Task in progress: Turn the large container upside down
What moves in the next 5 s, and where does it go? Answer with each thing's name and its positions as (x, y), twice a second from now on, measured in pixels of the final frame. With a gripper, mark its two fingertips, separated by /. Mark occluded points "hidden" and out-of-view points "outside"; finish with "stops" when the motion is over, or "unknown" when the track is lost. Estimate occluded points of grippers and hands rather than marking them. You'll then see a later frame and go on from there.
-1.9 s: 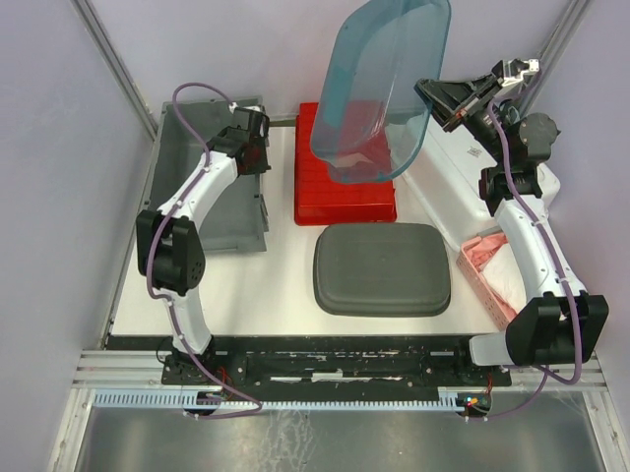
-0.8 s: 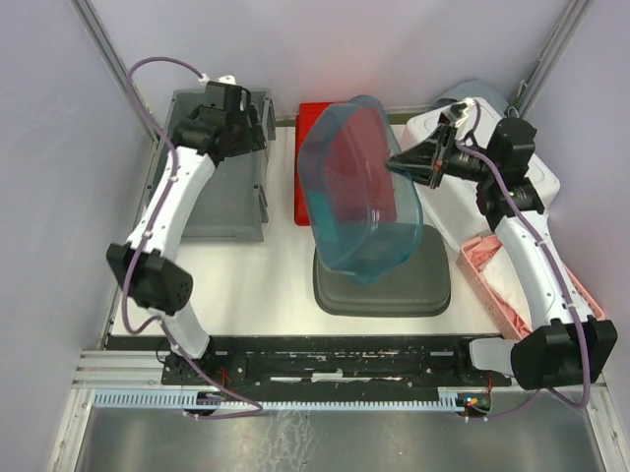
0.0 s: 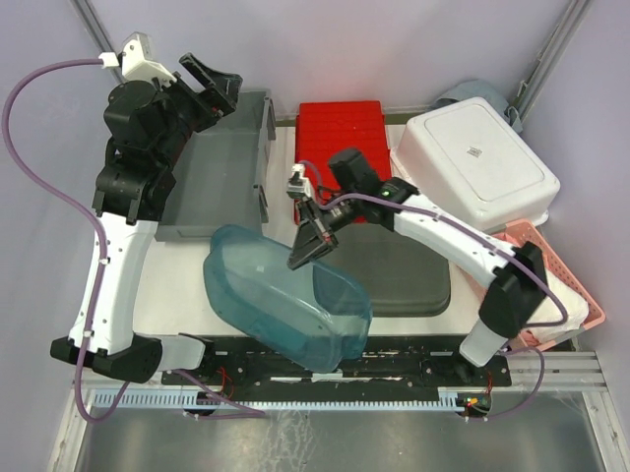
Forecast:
translucent teal tub: (287, 298) (259, 300) (244, 300) (242, 293) stops
large gray crate: (211, 165) (211, 165) (211, 165) (211, 165) (211, 165) (211, 165) (212, 164) (232, 155) (260, 143) (242, 140) (223, 143)
robot's left gripper: (209, 93)/(238, 76) (215, 100)/(244, 85) (219, 101)/(247, 84) (224, 108)/(253, 92) (238, 153)/(272, 147) (246, 162)/(270, 161) (258, 168)/(262, 168) (255, 142)/(259, 141) (265, 114)/(267, 112) (225, 112)/(227, 104) (189, 130)/(198, 110)
robot's right gripper: (290, 265)/(291, 266) (260, 273)/(261, 275) (264, 257)/(283, 257) (319, 255)/(347, 247) (336, 252)/(357, 244) (358, 216)/(386, 209) (370, 212)/(400, 207) (373, 210)/(402, 206) stops

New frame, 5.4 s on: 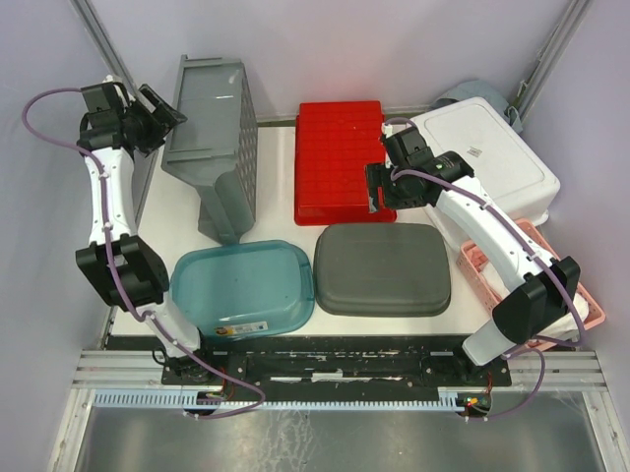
large gray crate: (214, 147) (214, 147) (214, 147) (210, 147) (194, 142) (199, 140) (223, 162) stops
robot's left gripper: (166, 139)/(185, 118) (166, 130)/(194, 123) (158, 132)/(177, 129) (166, 127)/(170, 126) (138, 135)/(142, 133) (141, 135)/(145, 134) (169, 179)/(169, 179) (163, 158)/(170, 156) (224, 114)/(241, 113) (296, 144)/(307, 144) (279, 197)/(290, 197)
robot's right gripper: (371, 209)/(400, 205) (368, 210)/(397, 207) (367, 210)/(396, 207) (368, 210)/(397, 207) (367, 208)/(396, 206) (364, 208)/(393, 206) (364, 207)/(393, 206) (363, 207)/(392, 205) (381, 190)/(415, 189) (405, 184)/(442, 184) (414, 184)/(450, 184)

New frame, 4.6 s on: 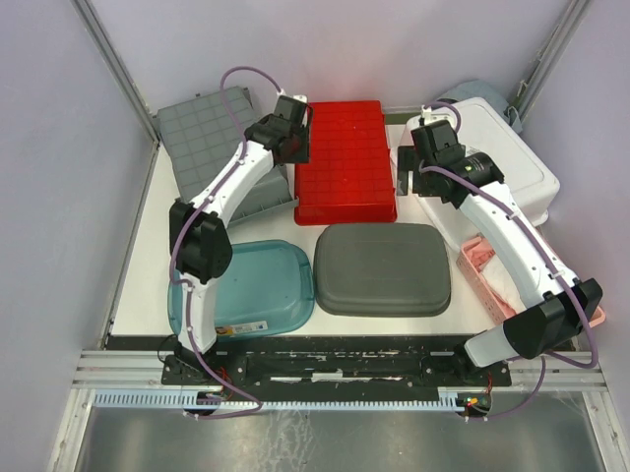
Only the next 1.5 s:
robot's left gripper: (294, 159)/(305, 159) (276, 187)/(290, 187) (268, 132)/(301, 125) (244, 145)/(276, 134)
robot's right gripper: (406, 186)/(442, 186) (415, 184)/(453, 184) (428, 161)/(469, 165) (446, 163)/(487, 171)

